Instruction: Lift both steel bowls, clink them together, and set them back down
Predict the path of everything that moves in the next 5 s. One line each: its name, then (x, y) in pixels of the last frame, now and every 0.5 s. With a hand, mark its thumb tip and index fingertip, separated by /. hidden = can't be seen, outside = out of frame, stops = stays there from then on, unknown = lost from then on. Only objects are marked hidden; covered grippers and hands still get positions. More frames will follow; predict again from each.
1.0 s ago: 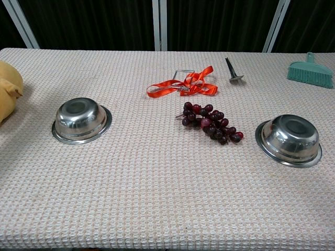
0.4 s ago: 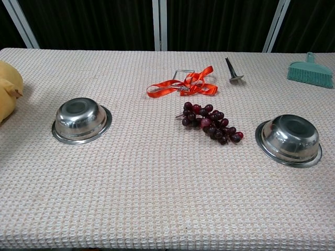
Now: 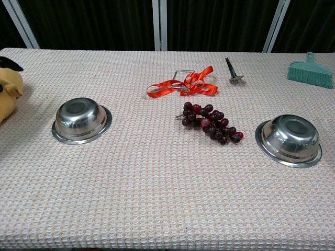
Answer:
shiny steel bowl: (82, 121) (82, 121) (82, 121) (82, 121) (82, 121) (84, 118) (95, 92) (94, 35) hidden hidden hidden
shiny steel bowl: (289, 141) (289, 141) (289, 141) (288, 140) (285, 140) (285, 137) (288, 107) (302, 25) hidden hidden hidden
left robot hand: (2, 89)/(23, 70) (29, 107)/(44, 90) (57, 113)/(74, 87) (56, 130)/(92, 92) (59, 132)/(98, 96) (62, 130)/(100, 96) (74, 104)/(104, 65) (79, 47)/(100, 4) (81, 14)/(106, 0) (94, 11)/(118, 0) outside
right robot hand: outside (334, 142)/(305, 96) (323, 151)/(290, 102) (319, 154)/(284, 106) (310, 156)/(273, 110) (308, 156)/(271, 109) (307, 130)/(281, 82) (300, 49)/(295, 1) (248, 4)/(251, 0) (195, 10)/(199, 0) (167, 9)/(169, 0)

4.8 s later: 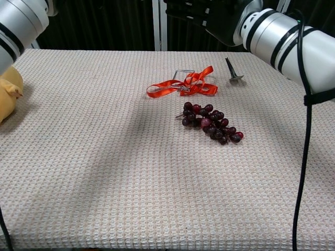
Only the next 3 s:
shiny steel bowl: hidden hidden hidden hidden (72, 40) (62, 108) (60, 121)
shiny steel bowl: hidden hidden hidden hidden (271, 38) (313, 109) (307, 128)
left robot hand: outside outside outside outside (59, 47)/(75, 29) (38, 121)/(71, 81) (33, 131)/(72, 95)
right robot hand: (166, 11)/(167, 0) (169, 6)/(171, 0) (164, 4)/(170, 0) (189, 8)/(198, 0) (278, 53)/(278, 27) (334, 126)/(317, 76) (333, 137)/(309, 87)

